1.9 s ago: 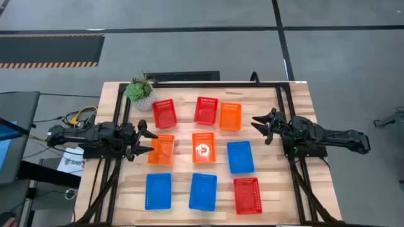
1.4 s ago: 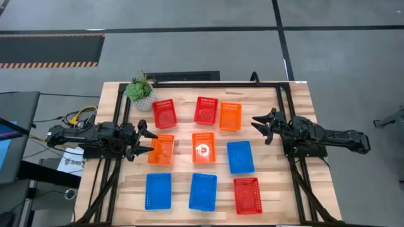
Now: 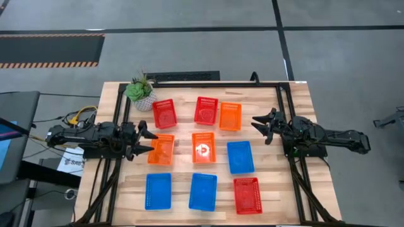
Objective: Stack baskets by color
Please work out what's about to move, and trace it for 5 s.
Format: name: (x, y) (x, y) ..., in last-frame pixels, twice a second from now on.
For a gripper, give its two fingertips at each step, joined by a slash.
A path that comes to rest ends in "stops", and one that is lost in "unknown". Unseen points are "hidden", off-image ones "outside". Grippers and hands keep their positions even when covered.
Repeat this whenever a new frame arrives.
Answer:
robot's left gripper: (158, 139)/(154, 149) (159, 134)/(156, 141) (159, 135)/(156, 139) (158, 127)/(156, 129) (155, 123)/(150, 122) (134, 98)/(125, 98) (142, 105)/(146, 105) (136, 113)/(144, 114) (137, 123)/(145, 124) (142, 127)/(149, 126) (145, 123)/(152, 123)
robot's right gripper: (251, 124)/(253, 118) (251, 124)/(253, 118) (251, 123)/(253, 118) (252, 120)/(252, 118) (256, 116)/(254, 115) (283, 91)/(281, 87) (264, 90)/(269, 89) (248, 102)/(256, 100) (240, 113)/(250, 111) (241, 113)/(250, 113) (235, 117)/(243, 117)

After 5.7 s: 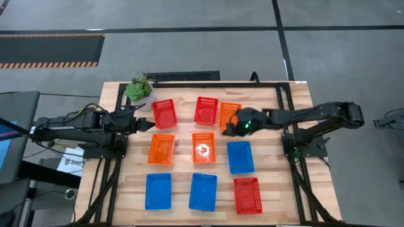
orange plastic basket: (204, 148) (204, 148) (204, 146) (209, 137) (230, 110) (232, 114) (233, 115) stops
orange plastic basket: (162, 149) (162, 149) (162, 149) (162, 149) (162, 149) (162, 149) (162, 149) (162, 149) (162, 149) (162, 149) (171, 151)
robot's left gripper: (149, 124)/(155, 124) (149, 125)/(155, 124) (149, 125)/(155, 125) (149, 124)/(155, 125) (149, 123)/(155, 124) (149, 123)/(155, 123) (149, 123)/(155, 123) (149, 126)/(155, 127) (144, 141)/(151, 143) (144, 145)/(153, 148) (163, 147)/(171, 149)
robot's right gripper: (221, 134)/(227, 134) (210, 145)/(218, 144) (209, 147)/(214, 146) (213, 131)/(213, 131) (238, 110)/(238, 110) (238, 113)/(239, 113) (237, 118)/(241, 118) (239, 106)/(247, 107) (235, 117)/(243, 116) (232, 123)/(240, 122) (231, 125)/(239, 124)

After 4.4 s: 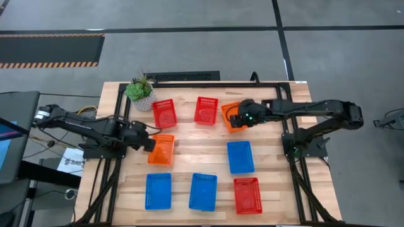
orange plastic basket: (162, 149) (167, 150) (188, 154) (198, 158) (199, 159) (201, 151) (209, 137) (223, 126) (236, 116) stops
robot's left gripper: (144, 144)/(153, 147) (155, 147)/(164, 150) (183, 147)/(190, 148) (196, 143)/(201, 144) (186, 126)/(192, 128) (174, 115)/(178, 116) (163, 111)/(165, 112) (159, 114)/(163, 115) stops
robot's right gripper: (233, 123)/(241, 122) (232, 125)/(240, 124) (221, 129)/(228, 127) (210, 145)/(217, 141) (211, 156)/(217, 151) (214, 150)/(214, 150) (225, 119)/(226, 119) (246, 91)/(246, 90) (241, 99)/(241, 99) (238, 105)/(238, 103) (238, 100)/(237, 92)

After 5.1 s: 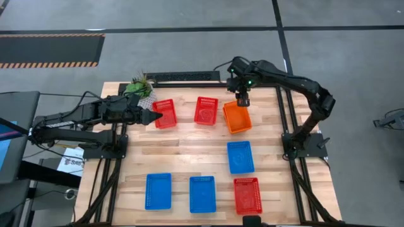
orange plastic basket: (237, 118) (237, 118) (237, 118) (237, 118) (239, 102) stops
orange plastic basket: (237, 119) (237, 119) (237, 119) (237, 119) (239, 103) stops
orange plastic basket: (237, 117) (237, 117) (237, 117) (237, 117) (239, 101) stops
blue plastic basket: (203, 194) (203, 194) (203, 194) (203, 194) (203, 194) (203, 194) (203, 194) (203, 194) (203, 193) (213, 182) (231, 163)
robot's left gripper: (157, 113)/(162, 115) (157, 114)/(161, 115) (156, 114)/(161, 116) (156, 114)/(161, 116) (155, 115)/(160, 117) (155, 118)/(160, 120) (155, 123)/(160, 125) (155, 126)/(159, 129) stops
robot's right gripper: (236, 98)/(236, 90) (233, 103)/(233, 99) (235, 101)/(236, 98) (232, 111)/(233, 109) (244, 97)/(246, 95) (246, 107)/(249, 104) (237, 151)/(241, 145) (214, 175)/(215, 167) (203, 182)/(203, 173) (204, 173)/(204, 172) (236, 140)/(236, 140)

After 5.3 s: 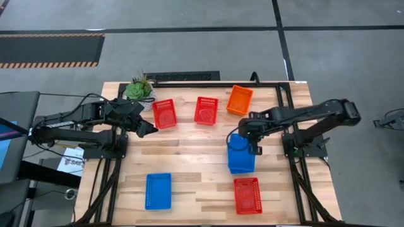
blue plastic basket: (242, 151) (242, 155) (243, 158) stops
blue plastic basket: (158, 191) (158, 191) (158, 191) (158, 191) (158, 191) (158, 191) (158, 191) (167, 189) (170, 188) (170, 188) (174, 182)
robot's left gripper: (153, 126)/(157, 130) (153, 126)/(157, 130) (153, 125)/(157, 129) (153, 125)/(158, 129) (148, 151)/(151, 156) (137, 169)/(142, 177) (138, 183)/(145, 190) (160, 178)/(168, 184) (181, 149)/(187, 156) (156, 126)/(163, 130) (151, 122)/(156, 124)
robot's right gripper: (247, 138)/(247, 138) (245, 145)/(245, 144) (242, 147)/(241, 142) (239, 130)/(241, 123) (215, 138)/(217, 131) (191, 163)/(193, 155) (183, 165)/(185, 156) (185, 165)/(187, 157) (194, 167)/(197, 159) (180, 173)/(182, 166) (175, 181)/(177, 174)

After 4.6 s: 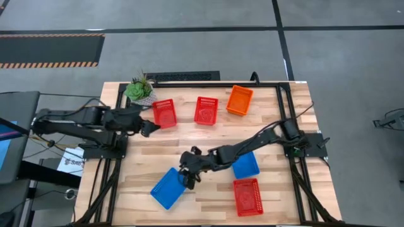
blue plastic basket: (170, 188) (175, 181) (174, 181) (176, 183) (193, 175) (212, 151) (241, 155) (247, 160) (247, 165) stops
robot's right gripper: (178, 174)/(180, 168) (176, 180)/(177, 174) (180, 170)/(182, 164) (186, 172)/(188, 166) (187, 167)/(188, 166) (216, 129)/(216, 129) (242, 138)/(242, 138) (238, 149)/(238, 148) (238, 153)/(238, 152) (240, 153)/(238, 146) (252, 168)/(256, 164)

